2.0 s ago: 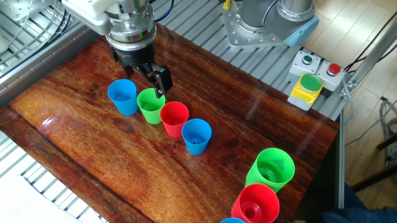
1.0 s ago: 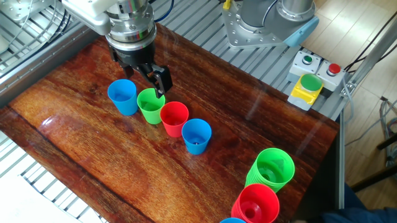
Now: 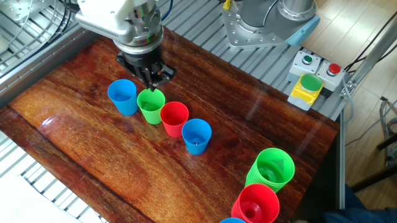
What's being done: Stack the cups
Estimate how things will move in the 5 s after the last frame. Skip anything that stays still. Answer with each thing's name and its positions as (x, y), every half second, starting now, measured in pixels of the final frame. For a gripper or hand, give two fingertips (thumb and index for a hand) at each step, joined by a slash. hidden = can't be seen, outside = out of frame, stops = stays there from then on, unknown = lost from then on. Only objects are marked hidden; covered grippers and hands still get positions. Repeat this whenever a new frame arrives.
gripper: (154, 87)/(152, 87) (158, 89)/(156, 88) (167, 96)/(157, 92) (179, 114)/(169, 108) (187, 126)/(176, 119) (191, 129)/(180, 122) (191, 129)/(180, 122) (190, 128)/(181, 123) (189, 128)/(183, 124) (188, 125)/(187, 125) (190, 122)/(190, 122)

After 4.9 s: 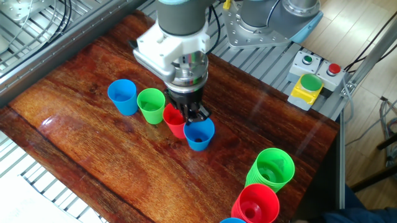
red plastic cup: (177, 120) (168, 112) (153, 100) (140, 91) (128, 84) (120, 80) stops
blue plastic cup: (199, 133) (193, 124) (181, 110) (169, 99) (158, 91) (151, 86) (150, 86) stops
gripper: (190, 123)/(190, 122) (184, 114)/(183, 113) (168, 99)/(168, 99) (159, 88)/(158, 88) (144, 80)/(143, 80) (137, 79)/(136, 79) stops

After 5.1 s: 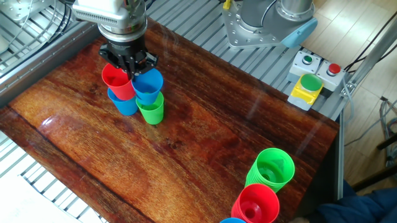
red plastic cup: (119, 81) (119, 82) (117, 83) (117, 84) (120, 95) stops
blue plastic cup: (147, 86) (147, 87) (147, 88) (147, 89) (151, 103) stops
gripper: (136, 79)/(134, 78) (136, 80)/(133, 79) (137, 81)/(132, 80) (136, 82)/(131, 80) (137, 82)/(129, 81) (136, 83)/(129, 82) (137, 85)/(128, 84) (140, 89)/(130, 87) (149, 99)/(137, 98) (162, 105)/(150, 104) (169, 105)/(157, 104)

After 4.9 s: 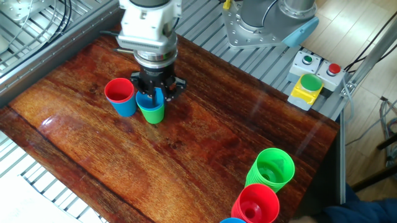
red plastic cup: (121, 96) (121, 96) (121, 96) (121, 96) (121, 96) (121, 96) (123, 105) (170, 108) stops
blue plastic cup: (151, 103) (149, 103) (148, 103) (146, 98) (143, 87) (140, 78) (122, 71) (119, 76) (136, 81) (153, 86) (164, 90)
green plastic cup: (151, 106) (150, 106) (149, 105) (147, 101) (144, 90) (141, 81) (124, 74) (121, 79) (138, 84) (155, 89) (165, 92)
blue plastic cup: (122, 98) (122, 98) (122, 98) (122, 98) (122, 98) (122, 98) (125, 109) (170, 111) stops
human hand on the left: outside outside (293, 159)/(289, 153) (265, 151)/(262, 142) (196, 131)/(196, 114) (140, 115)/(143, 91) (128, 123)/(127, 98) (173, 126)/(172, 99) (211, 131)/(208, 114) (248, 136)/(245, 129) (271, 139)/(267, 138)
human hand on the right: outside outside (360, 208)/(352, 198) (360, 208)/(352, 198) outside outside outside (329, 182)/(325, 173) outside outside outside
gripper: (169, 105)/(157, 104) (170, 106)/(159, 104) (168, 107)/(159, 106) (161, 105)/(161, 105) (164, 95)/(164, 95) (157, 79)/(157, 79) (143, 71)/(143, 71) (138, 75)/(137, 75) (160, 82)/(159, 82) (175, 86)/(175, 86) (181, 90)/(180, 90)

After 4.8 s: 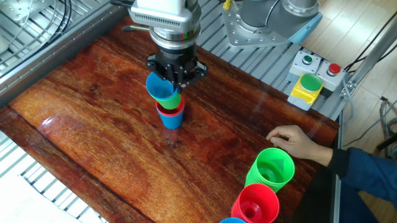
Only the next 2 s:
blue plastic cup: (163, 89) (164, 90) (165, 91) (168, 97) (171, 103)
green plastic cup: (165, 92) (166, 93) (166, 94) (169, 100) (171, 106)

